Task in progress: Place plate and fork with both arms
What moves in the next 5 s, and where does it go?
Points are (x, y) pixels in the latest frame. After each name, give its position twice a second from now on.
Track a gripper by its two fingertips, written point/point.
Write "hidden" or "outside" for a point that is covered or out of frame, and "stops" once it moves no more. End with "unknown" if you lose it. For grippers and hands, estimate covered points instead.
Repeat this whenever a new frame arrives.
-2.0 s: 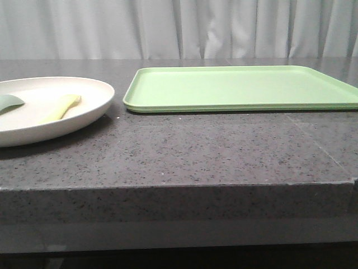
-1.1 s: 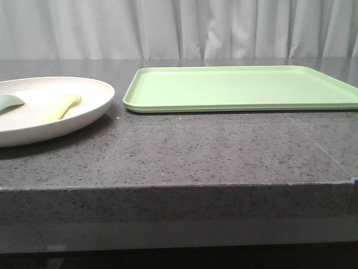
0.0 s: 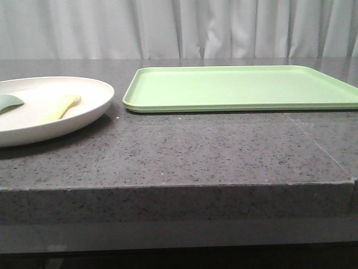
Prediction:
cream round plate: (45, 110) (45, 110) (45, 110) (45, 110) (45, 110) (45, 110) (45, 107) (44, 90) (43, 73) (87, 57) (195, 42)
yellow plastic fork: (62, 108) (62, 108) (62, 108) (62, 108) (62, 108) (62, 108) (62, 105) (62, 88) (62, 71) (109, 56) (222, 44)
grey-green spoon: (8, 103) (8, 103) (8, 103) (8, 103) (8, 103) (8, 103) (8, 100) (7, 84) (7, 67) (52, 53) (163, 42)
robot's left gripper: outside outside outside outside outside outside outside outside outside outside (121, 10)/(122, 9)

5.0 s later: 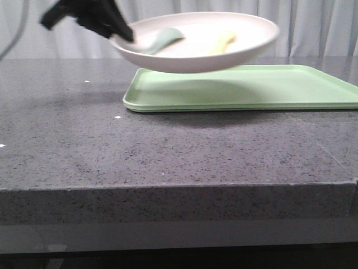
cream round plate: (195, 42) (240, 65) (238, 80) stops
yellow plastic fork: (222, 44) (260, 66) (256, 80) stops
grey-green spoon: (163, 42) (208, 66) (207, 78) stops
robot's left gripper: (121, 10)/(122, 9) (169, 41)/(170, 40) (168, 54)/(174, 49) (129, 9)/(142, 4) outside outside outside outside stops
robot's right gripper: outside outside outside outside outside outside outside outside (243, 40)/(282, 47) (233, 73)/(270, 78) (242, 78)/(269, 80)

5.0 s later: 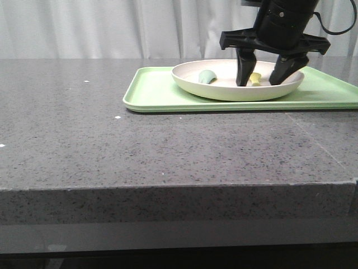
yellow plastic fork: (256, 80) (250, 81) (253, 78) (262, 31) (326, 33) (323, 78) (323, 85) stops
robot's right gripper: (242, 78)/(269, 80) (248, 79)/(260, 80) (249, 77)/(260, 79) (256, 25)/(267, 26) (317, 28)/(329, 29) (314, 72)/(326, 72) (313, 79)/(325, 79) (321, 34)/(339, 35) outside outside outside

